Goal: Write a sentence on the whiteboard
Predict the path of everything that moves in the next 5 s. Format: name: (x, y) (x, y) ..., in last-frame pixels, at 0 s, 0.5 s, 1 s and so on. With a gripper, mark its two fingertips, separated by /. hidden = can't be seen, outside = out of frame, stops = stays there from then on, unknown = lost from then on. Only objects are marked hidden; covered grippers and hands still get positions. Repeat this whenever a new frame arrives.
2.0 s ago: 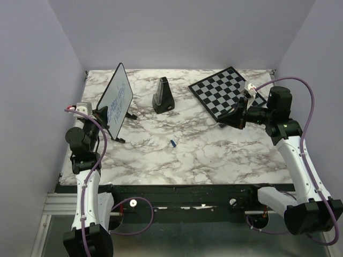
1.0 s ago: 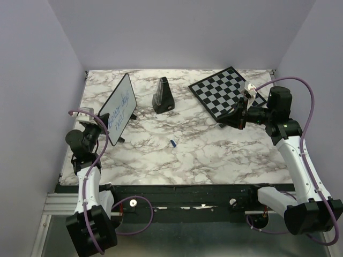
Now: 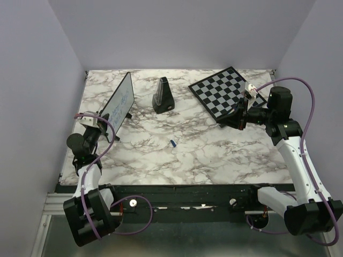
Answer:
small whiteboard: (118, 107) (114, 106) (112, 107) (110, 109) (109, 109) (108, 110) (107, 110) (106, 113) stops
robot's left gripper: (107, 113)/(107, 113) (103, 112)/(103, 112) (100, 113)/(100, 113) (99, 115)/(99, 115) (98, 116)/(98, 116) (95, 120)/(97, 119) (89, 123)/(96, 122) (84, 126)/(94, 124) (79, 126)/(94, 122) (63, 124)/(82, 114) (136, 121)/(151, 118)

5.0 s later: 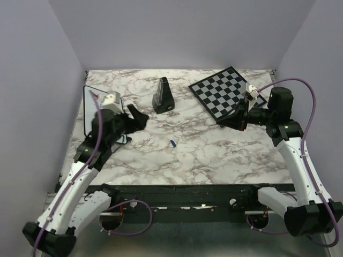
white marker pen: (225, 117) (224, 117) (224, 116) (223, 116) (223, 116) (223, 116) (223, 116) (220, 118) (216, 121) (212, 123) (209, 125)
robot's left gripper: (132, 118)/(147, 115) (164, 143)/(174, 139) (170, 143)/(175, 141) (172, 142)/(175, 141) (173, 142)/(177, 141) (173, 145)/(176, 145) (175, 145)/(175, 145) (176, 144)/(176, 144) (178, 145)/(178, 145) (182, 150)/(182, 150) (190, 147)/(190, 147)
robot's right gripper: (217, 120)/(217, 119) (217, 119)/(217, 118) (217, 119)/(217, 118) (217, 119)/(217, 118) (217, 119)/(217, 118) (217, 119)/(217, 118) (217, 119)/(217, 118) (217, 119)/(217, 118) (211, 122)/(212, 122) (208, 123)/(208, 123) (204, 125)/(204, 125)

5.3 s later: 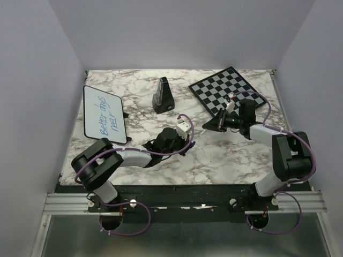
blue marker cap: (193, 144) (194, 143) (194, 143) (195, 142) (195, 142) (194, 142) (194, 141) (195, 140) (196, 139) (197, 136) (197, 133)
robot's left gripper: (194, 145)/(194, 145) (195, 144)/(195, 144) (195, 144)/(195, 144) (195, 143)/(195, 143) (195, 143)/(195, 143) (194, 142)/(194, 142) (195, 142)/(195, 142) (196, 141)/(196, 141) (197, 140)/(197, 140) (198, 136)/(198, 136) (198, 133)/(198, 133)

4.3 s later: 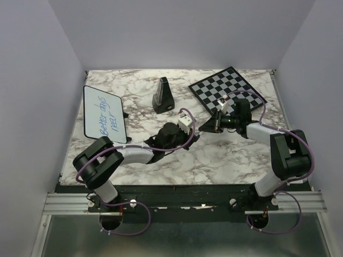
blue marker cap: (197, 137) (197, 134) (197, 133) (194, 135) (193, 137) (193, 139) (194, 139) (194, 137) (195, 134) (194, 131) (193, 128)
white marker pen: (203, 128) (203, 126) (202, 125) (200, 126) (200, 128) (199, 129) (199, 130) (199, 129) (198, 126) (197, 123) (195, 120)
robot's left gripper: (198, 137)/(198, 137) (198, 134)/(198, 134) (198, 131)/(198, 131) (199, 129)/(199, 129) (204, 114)/(204, 114) (176, 114)/(188, 120) (185, 143)/(192, 148) (196, 142)/(196, 142) (197, 138)/(197, 138) (197, 135)/(197, 135) (195, 131)/(195, 131)
robot's right gripper: (199, 129)/(199, 129) (199, 127)/(199, 127) (198, 124)/(199, 125) (198, 124)/(199, 124) (194, 131)/(194, 131) (195, 131)/(195, 131) (194, 131)/(195, 132) (194, 131)/(194, 132) (193, 127)/(193, 128) (192, 125)/(192, 125) (189, 122)/(189, 122)

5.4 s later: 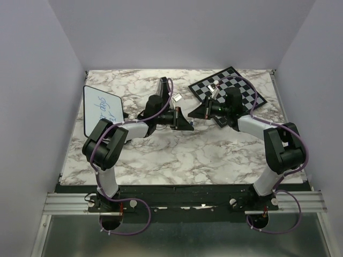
blue marker cap: (191, 124) (181, 159) (171, 188) (171, 190) (171, 190) hidden hidden hidden hidden hidden hidden
white marker pen: (193, 116) (195, 125) (197, 132) (199, 131) stops
robot's left gripper: (193, 126)/(193, 126) (191, 126)/(192, 126) (184, 121)/(188, 123) (158, 122)/(168, 122) (171, 170)/(187, 173) (166, 187)/(183, 190) (164, 188)/(179, 189) (167, 190)/(180, 191) (168, 191)/(176, 192) (171, 189)/(179, 190) (171, 171)/(179, 172)
robot's right gripper: (187, 118)/(188, 118) (187, 123)/(187, 123) (192, 130)/(192, 131) (194, 130)/(194, 130) stops

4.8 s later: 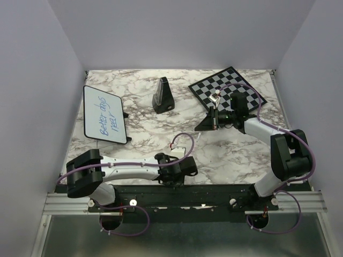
blue marker cap: hidden hidden (166, 152) (166, 151) hidden hidden hidden (185, 152) (187, 152) stops
white marker pen: (200, 131) (203, 129) (205, 127) (205, 126) (205, 126) (205, 126) (205, 127) (203, 129) (199, 132) (195, 135) (193, 138)
robot's left gripper: (173, 183)/(180, 185) (169, 155)/(175, 160) (164, 144)/(178, 153) (160, 153)/(170, 150) (163, 152)/(169, 150) (164, 153)/(165, 152) (170, 153)/(170, 153) (181, 154)/(182, 154) (189, 154)/(189, 154) stops
robot's right gripper: (195, 129)/(195, 129) (198, 127)/(198, 127) (200, 125)/(200, 125) (200, 125)/(200, 125) (200, 125)/(200, 125) (200, 125)/(200, 125) (200, 125)/(200, 125) (198, 129)/(198, 129) (192, 129)/(192, 129) (190, 134)/(190, 134) (188, 136)/(189, 136)

